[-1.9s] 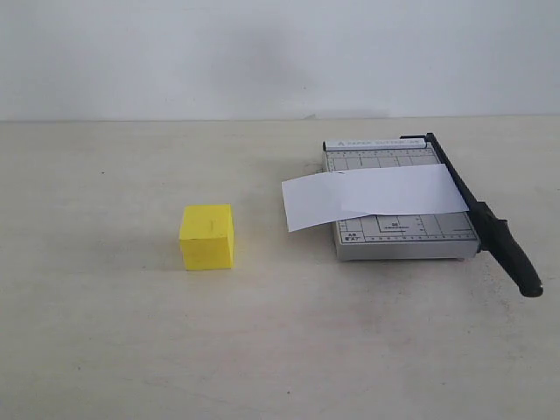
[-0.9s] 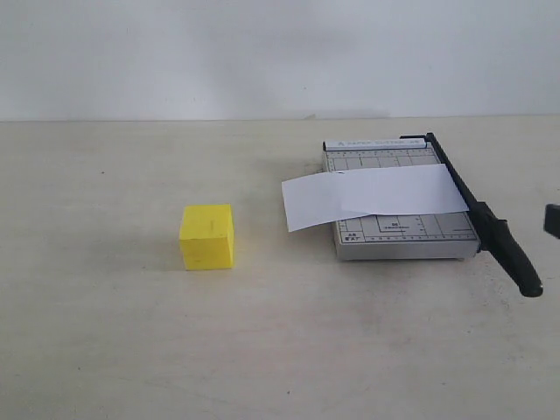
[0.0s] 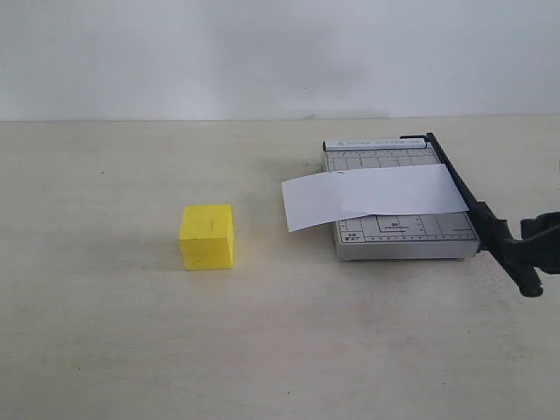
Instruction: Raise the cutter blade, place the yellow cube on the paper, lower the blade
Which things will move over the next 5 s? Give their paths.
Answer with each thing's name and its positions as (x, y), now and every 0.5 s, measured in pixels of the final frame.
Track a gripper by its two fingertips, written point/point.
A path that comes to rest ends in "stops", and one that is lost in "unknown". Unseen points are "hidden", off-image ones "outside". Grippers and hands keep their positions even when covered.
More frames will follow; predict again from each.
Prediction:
black cutter blade with handle: (491, 224) (491, 224) (491, 224) (491, 224) (491, 224) (500, 181) (501, 155) stops
robot's right gripper: (548, 206)/outside (514, 228)/outside (501, 250)/(547, 243) (518, 246)/(541, 244) (519, 243)/(540, 242) (550, 170)/outside outside (556, 127)/outside outside outside outside

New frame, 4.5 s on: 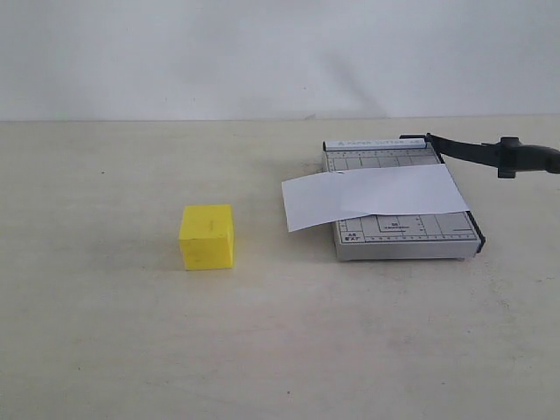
white paper strip: (371, 195) (371, 195) (371, 195) (371, 195) (371, 195) (371, 195) (371, 195) (371, 195) (376, 195) (390, 193) (398, 192)
robot's left gripper: outside outside outside outside (23, 42)/(26, 41) (289, 132)/(292, 133) (376, 140)/(379, 140) (367, 181)/(369, 182) (367, 190)/(369, 191) (391, 194)/(394, 195) (380, 146)/(383, 146)

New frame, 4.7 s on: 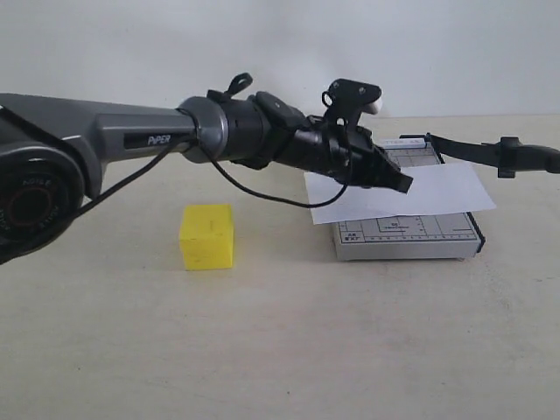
white paper strip: (396, 192) (399, 192) (402, 192) (418, 192) (398, 183) (402, 186) (404, 185) stops
robot's left gripper: (396, 171)/(398, 172) (355, 185)/(358, 186) (354, 184)/(357, 185) (384, 202)/(387, 203) (361, 188)/(363, 189) (365, 192)/(367, 193) (370, 190)/(373, 191) (331, 98)/(335, 98) (200, 175)/(228, 181) (179, 204)/(250, 209) (191, 219)/(256, 223)

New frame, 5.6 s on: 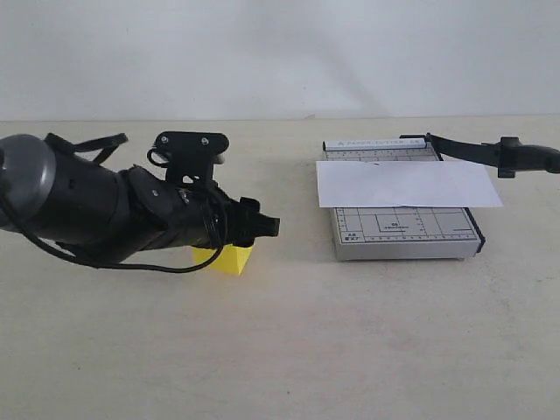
yellow cube: (224, 240) (299, 192) (361, 150) (374, 151) (374, 169) stops
robot's left gripper: (215, 215)/(260, 222) (340, 81)/(378, 104) (373, 141)/(394, 173) (384, 132)/(409, 159) (384, 149)/(408, 176) (382, 144)/(408, 170) (371, 127)/(409, 160) (387, 42)/(394, 46) (263, 85)/(266, 86) outside outside

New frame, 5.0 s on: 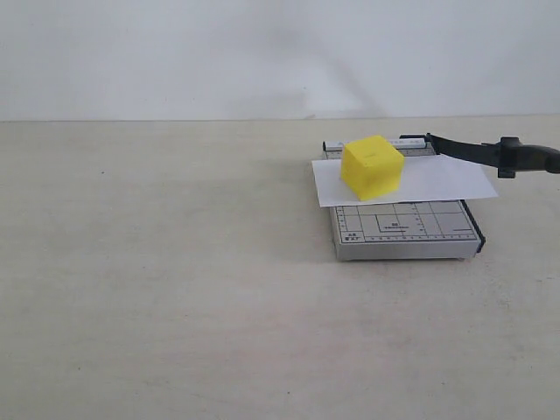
black cutter blade with handle: (501, 155) (501, 155) (501, 155) (501, 155) (501, 155) (501, 155) (501, 164) (498, 191) (495, 210) (492, 220) (490, 228)
robot's right gripper: outside outside outside outside outside (550, 119)/outside outside (546, 208)/outside (527, 268)/(547, 269) (520, 283)/(549, 285) (516, 310)/(557, 315)

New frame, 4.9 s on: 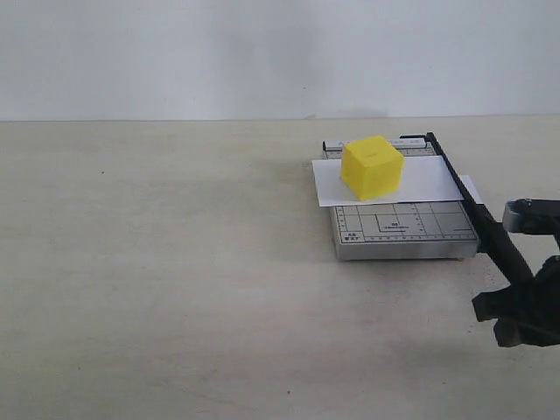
robot's right gripper: (513, 310)/(553, 314) outside outside outside outside outside stops

